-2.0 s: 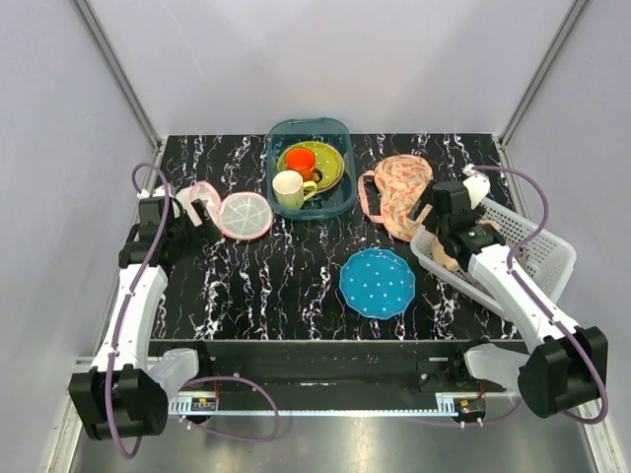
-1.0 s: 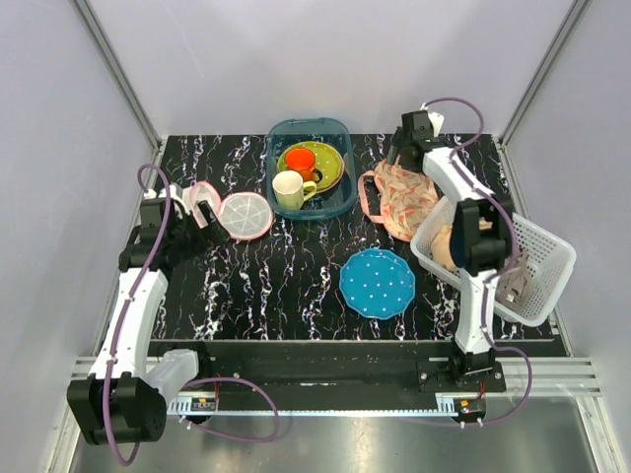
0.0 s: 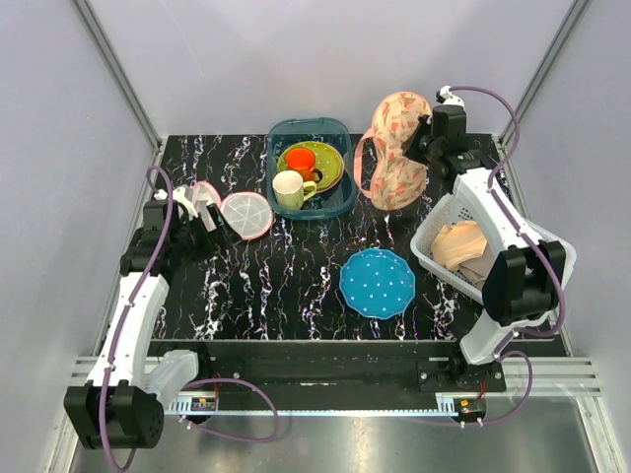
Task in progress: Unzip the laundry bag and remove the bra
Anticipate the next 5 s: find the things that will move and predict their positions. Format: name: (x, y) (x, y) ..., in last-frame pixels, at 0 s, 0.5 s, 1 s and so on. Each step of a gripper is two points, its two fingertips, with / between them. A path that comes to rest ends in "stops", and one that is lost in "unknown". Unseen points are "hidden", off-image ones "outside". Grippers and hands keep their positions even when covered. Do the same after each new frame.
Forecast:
peach floral laundry bag: (397, 152) (369, 179) (323, 204) (321, 203) (328, 211) (325, 212) (331, 222) (334, 221) (325, 214) (326, 217) (336, 213)
robot's left gripper: (212, 250)/(240, 237) (236, 233)/(261, 227) (254, 212)/(275, 208) (272, 199)/(289, 193) (300, 184)/(313, 179) (315, 189)/(315, 189) (316, 196)/(316, 196) (315, 195)/(315, 195) (313, 200)/(313, 200) (313, 200)/(313, 200) (316, 183)/(319, 189)
robot's right gripper: (404, 146)/(404, 146) (373, 165)/(373, 165) (330, 188)/(330, 188) (331, 189)/(331, 189) (330, 196)/(330, 196) (353, 183)/(375, 183) (358, 221)/(371, 211) (363, 225)/(377, 206) (361, 233)/(368, 212) (351, 227)/(356, 210) (343, 225)/(343, 225)

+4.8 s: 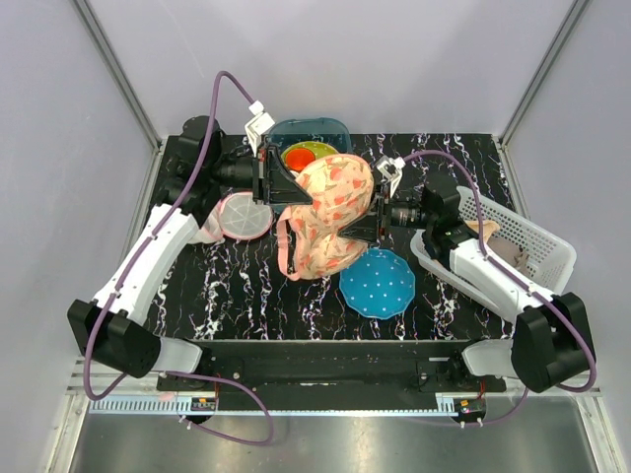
peach floral laundry bag: (326, 217) (359, 205) (374, 214) hidden (367, 235) (368, 232) (367, 231) (365, 233) (366, 232) (368, 224) (369, 224)
robot's left gripper: (314, 198)/(314, 198) (296, 182)/(319, 185) (328, 221)/(356, 239) (343, 242)/(370, 264) (350, 247)/(350, 247) (329, 226)/(329, 226) (326, 231)/(326, 231) (329, 230)/(329, 230) (327, 225)/(327, 225) (307, 180)/(324, 186) (332, 222)/(346, 222)
robot's right gripper: (339, 232)/(341, 224) (360, 212)/(360, 212) (376, 215)/(376, 215) (376, 222)/(376, 222) (377, 222)/(377, 222) (364, 198)/(389, 214) (367, 208)/(388, 189) (356, 220)/(371, 190) (356, 210)/(356, 210) (368, 204)/(368, 204) (368, 203)/(368, 203)

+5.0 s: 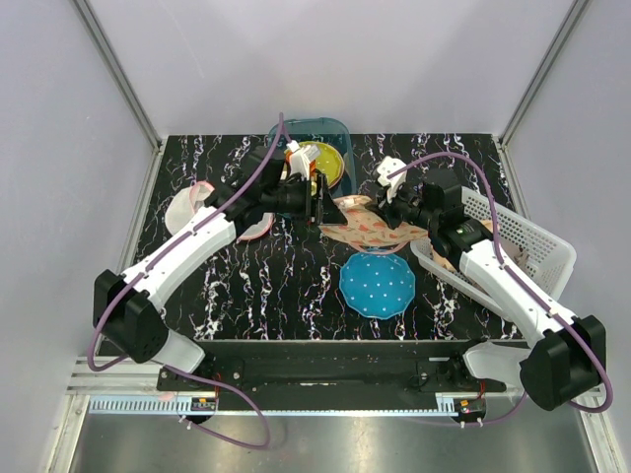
peach floral laundry bag: (369, 224) (368, 223) (368, 222) (368, 219) (344, 222) (331, 226) (301, 196) (320, 225) (332, 222) (328, 225) (324, 221)
robot's left gripper: (333, 221)/(347, 221) (338, 214)/(350, 213) (344, 209)/(344, 209) (316, 202)/(316, 202) (309, 200)/(309, 200) (318, 189)/(318, 189) (319, 169)/(319, 169) (320, 174)/(320, 174) (308, 185)/(308, 185) (315, 182)/(315, 182) (315, 179)/(315, 179)
robot's right gripper: (367, 203)/(367, 203) (365, 204)/(365, 204) (364, 204)/(364, 204) (364, 197)/(364, 197) (350, 207)/(366, 183) (344, 200)/(361, 170) (328, 180)/(342, 145) (316, 176)/(316, 176) (357, 178)/(357, 178) (353, 182)/(376, 169) (355, 176)/(379, 149)

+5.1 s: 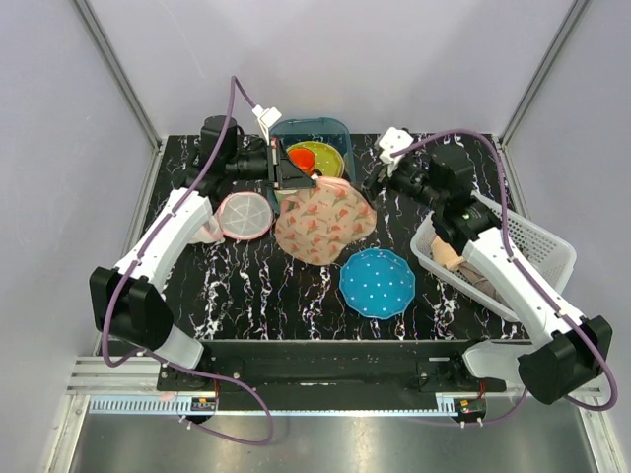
peach floral laundry bag: (323, 220) (317, 224) (321, 226) (320, 227) (334, 220) (350, 207) (335, 217) (318, 218) (326, 223) (330, 220) (350, 208)
robot's left gripper: (316, 183)/(316, 183) (323, 194)/(323, 194) (325, 197)/(325, 197) (325, 197)/(325, 197) (307, 200)/(307, 200) (283, 196)/(283, 196) (297, 188)/(297, 188) (313, 182)/(313, 182) (320, 186)/(320, 186) (303, 178)/(303, 178) (294, 198)/(294, 198)
robot's right gripper: (351, 183)/(373, 152) (346, 207)/(361, 174) (337, 206)/(352, 173) (330, 201)/(330, 201) (367, 197)/(367, 197) (405, 187)/(405, 187) (379, 186)/(408, 175) (350, 191)/(369, 162) (321, 199)/(323, 195) (345, 190)/(345, 190) (361, 176)/(361, 176)

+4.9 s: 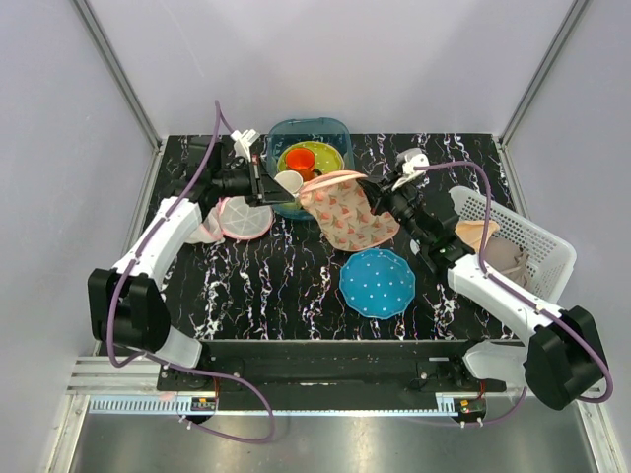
peach floral laundry bag: (349, 210) (355, 192) (351, 202) stops
robot's left gripper: (293, 198)/(293, 198) (296, 180)/(298, 179) (314, 197)/(335, 198) (339, 222)/(364, 228) (342, 220)/(366, 224) (350, 215)/(350, 215) (335, 215)/(335, 215) (331, 211)/(331, 211) stops
robot's right gripper: (360, 176)/(360, 176) (368, 163)/(368, 163) (375, 168)/(375, 168) (375, 172)/(375, 172) (374, 174)/(374, 174) (369, 170)/(383, 183) (369, 197)/(393, 209) (357, 202)/(382, 212) (368, 211)/(390, 207) (362, 213)/(388, 203) (364, 220)/(365, 219)

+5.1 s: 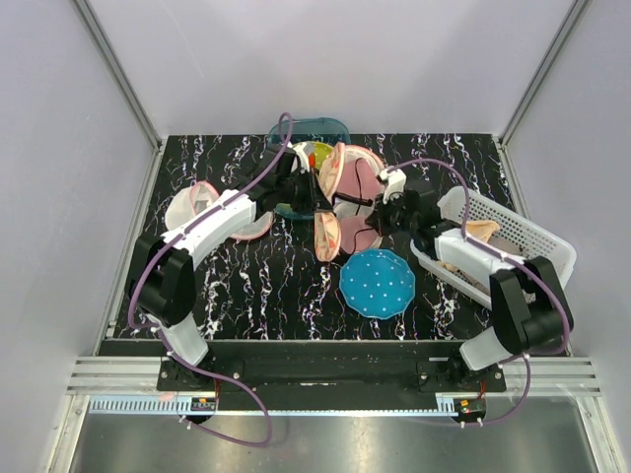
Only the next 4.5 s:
peach floral laundry bag: (349, 201) (350, 195) (338, 191) (324, 194) (304, 194) (289, 207) (294, 230) (295, 252) (294, 271) (292, 278)
pink bra with black straps: (358, 204) (374, 182) (432, 156) (470, 139) (495, 142) (507, 179) (483, 218) (482, 238) (481, 252) (481, 254)
robot's left gripper: (332, 208)/(332, 208) (324, 194)/(324, 194) (313, 176)/(313, 176) (309, 177)/(309, 177) (288, 160)/(288, 160) (285, 179)/(285, 179) (287, 219)/(287, 219) (282, 251)/(282, 251) (255, 238)/(285, 238) (222, 223)/(255, 216)
robot's right gripper: (367, 220)/(367, 220) (417, 176)/(417, 176) (513, 122)/(513, 122) (550, 59)/(550, 59) (586, 75)/(586, 75) (593, 110)/(593, 110) (532, 186)/(532, 186) (493, 230)/(511, 244) (492, 179)/(523, 203) (386, 163)/(421, 167)

